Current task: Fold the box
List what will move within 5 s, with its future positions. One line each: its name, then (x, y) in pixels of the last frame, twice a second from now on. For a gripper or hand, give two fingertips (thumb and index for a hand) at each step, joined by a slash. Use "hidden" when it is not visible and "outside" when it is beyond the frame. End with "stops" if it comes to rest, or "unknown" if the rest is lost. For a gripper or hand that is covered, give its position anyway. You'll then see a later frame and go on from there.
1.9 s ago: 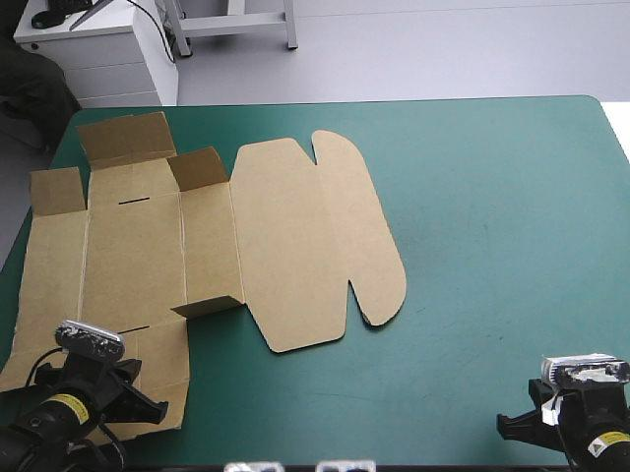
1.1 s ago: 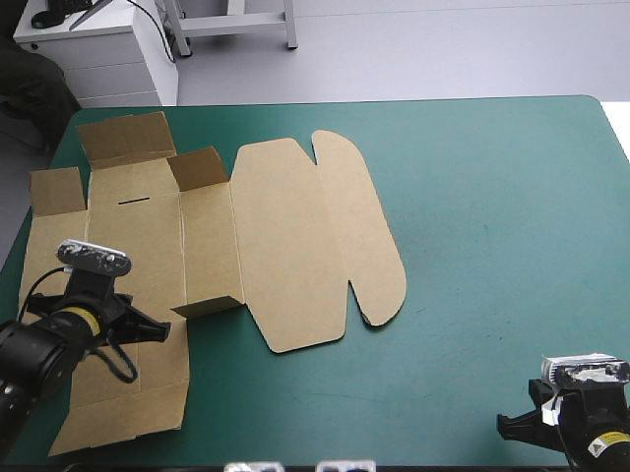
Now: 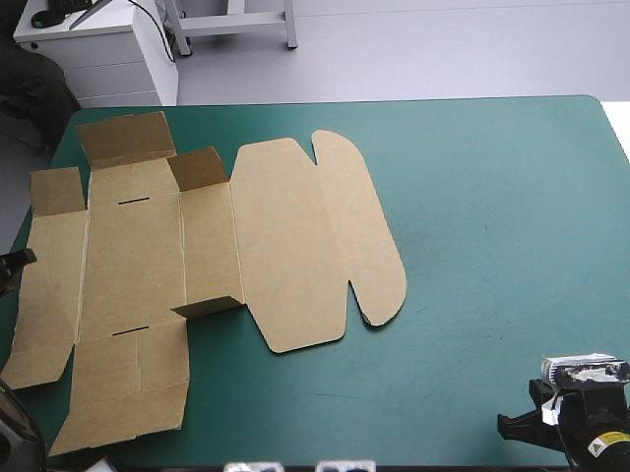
brown cardboard box: (197, 264) (197, 264) (197, 264) (198, 263) (205, 262) (213, 260) (223, 259) (255, 260) (289, 268) (319, 301) (353, 316)
left gripper: (0, 256)/(12, 260) outside outside (26, 290)/(13, 315) (49, 280)/(40, 298) (73, 269)/(66, 280) (97, 257)/(94, 262) (135, 219)/(132, 224) (185, 188)/(181, 189) (277, 183)/(275, 177) (342, 197)/(341, 190)

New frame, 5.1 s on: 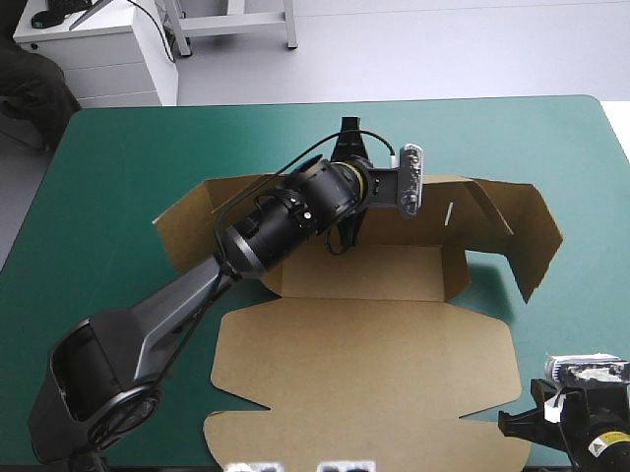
brown cardboard box: (361, 319) (372, 316) (378, 318) (381, 319) (381, 318) (382, 317) (382, 317) (381, 317) (377, 318) (374, 320) (370, 320)
left gripper: (355, 202)/(355, 195) (364, 196)/(364, 188) (368, 201)/(369, 192) (373, 202)/(374, 193) (373, 200)/(374, 191) (373, 197)/(374, 188) (373, 196)/(374, 187) (374, 196)/(375, 187) (378, 196)/(379, 186) stops
right gripper: (533, 383)/(545, 385) (534, 381)/(546, 383) (544, 362)/(556, 364) (543, 313)/(554, 316) (529, 249)/(539, 252) (515, 184)/(525, 187) (505, 165)/(515, 168) (500, 190)/(508, 193) (492, 213)/(499, 218) (484, 237)/(490, 243) (476, 249)/(481, 255)

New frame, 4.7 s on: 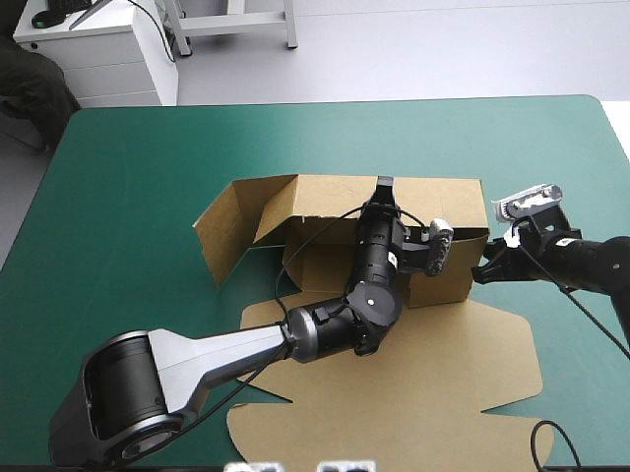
brown cardboard box: (372, 321) (368, 320) (364, 320) (372, 318) (384, 316) (392, 314) (399, 312) (401, 310) (401, 310) (402, 309) (380, 308)
left gripper: (384, 196)/(385, 186) (382, 194)/(383, 185) (380, 193)/(381, 183) (382, 192)/(383, 182) (385, 190)/(386, 181) (393, 203)/(394, 185) (403, 226)/(405, 195) (380, 219)/(374, 183) (341, 199)/(324, 162) (303, 178)/(275, 141) (176, 157)/(173, 145)
right gripper: (480, 249)/(485, 255) (471, 250)/(476, 256) (462, 251)/(467, 257) (462, 241)/(468, 246) (466, 228)/(472, 232) (470, 221)/(477, 224) (474, 220)/(482, 222) (476, 217)/(485, 219) (477, 215)/(486, 217) (478, 212)/(488, 214) (468, 203)/(478, 205)

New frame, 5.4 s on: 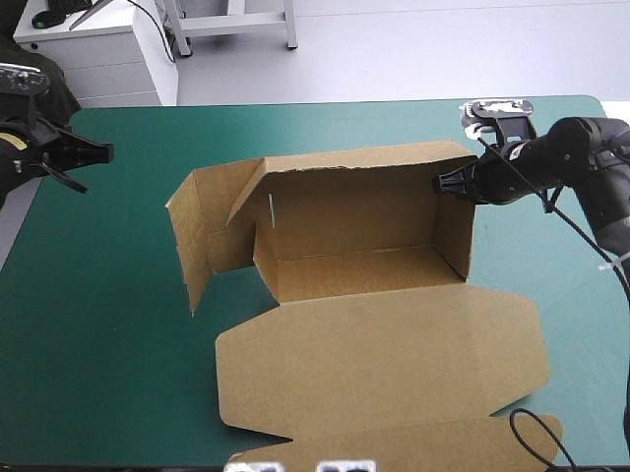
brown cardboard box: (362, 308) (362, 315) (365, 309) (366, 302) (366, 300) (366, 297) (364, 289) (362, 281) (347, 247) (329, 218) (316, 217)
left gripper: (71, 142)/(92, 150) (59, 176)/(77, 180) (67, 192)/(85, 197) (69, 200)/(88, 205) (72, 204)/(91, 210) (73, 205)/(91, 211) (70, 202)/(86, 208) (67, 199)/(81, 205) (89, 171)/(96, 176) (122, 140)/(122, 145) (151, 126)/(151, 131)
right gripper: (459, 196)/(470, 198) (443, 203)/(453, 205) (435, 179)/(452, 181) (427, 150)/(455, 152) (425, 156)/(455, 156) (425, 169)/(453, 167) (427, 168)/(448, 166) (429, 167)/(444, 165) (443, 137)/(457, 137) (453, 109)/(469, 111) (448, 105)/(464, 109)

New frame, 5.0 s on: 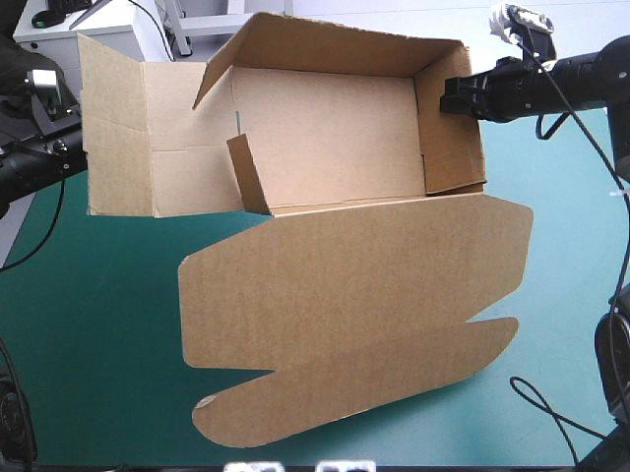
brown cardboard box: (315, 217) (324, 208) (321, 221) (317, 234) (308, 234) (295, 247) (279, 263) (269, 272) (295, 290) (312, 320) (300, 332)
left gripper: (150, 126)/(150, 131) (174, 127)/(174, 132) (193, 137)/(193, 142) (209, 147)/(209, 152) (210, 152)/(210, 159) (202, 173)/(202, 180) (177, 193)/(176, 201) (158, 199)/(151, 206) (187, 205)/(174, 208) (224, 226)/(209, 225) (234, 238)/(220, 236)
right gripper: (448, 105)/(465, 109) (445, 100)/(461, 104) (421, 104)/(436, 108) (398, 107)/(413, 111) (387, 107)/(402, 112) (360, 119)/(374, 123) (335, 135)/(349, 137) (332, 143)/(347, 146) (367, 161)/(383, 161) (389, 198)/(402, 198) (387, 229)/(400, 229)

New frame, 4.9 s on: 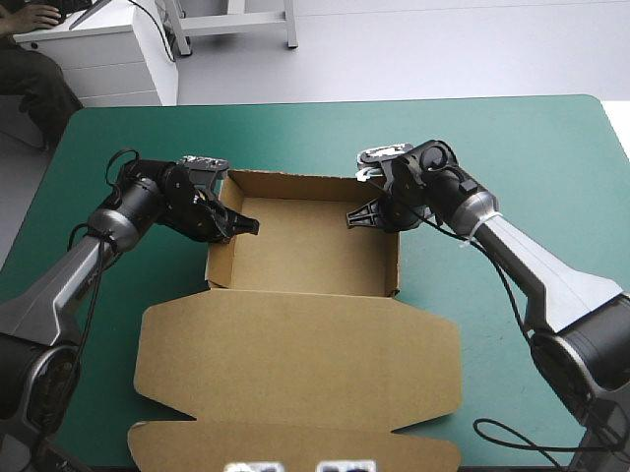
brown cardboard box: (299, 333) (303, 329) (305, 330) (305, 331) (305, 331) (305, 331) (305, 331) (305, 331) (314, 338) (357, 316) (447, 276)
left gripper: (231, 238)/(218, 236) (239, 239)/(227, 236) (242, 239)/(217, 234) (244, 227)/(208, 220) (225, 205)/(186, 197) (180, 186)/(145, 178) (134, 272)/(103, 269) (112, 346)/(79, 350) (121, 390)/(90, 391) (125, 401)/(95, 402) (125, 401)/(96, 402)
right gripper: (386, 229)/(399, 229) (390, 227)/(402, 228) (383, 221)/(408, 221) (380, 210)/(412, 209) (378, 194)/(411, 194) (387, 194)/(419, 196) (382, 217)/(414, 217) (375, 241)/(405, 239) (384, 242)/(399, 239) (427, 210)/(439, 208) (535, 183)/(548, 182)
hand on the right: (42, 7)/(59, 11) (40, 7)/(57, 13) (38, 6)/(54, 11) (39, 6)/(55, 12) (39, 7)/(55, 14) (41, 7)/(58, 13) (41, 7)/(59, 13) (41, 7)/(57, 13) (41, 7)/(57, 14) (39, 5)/(54, 10) (33, 2)/(46, 7)

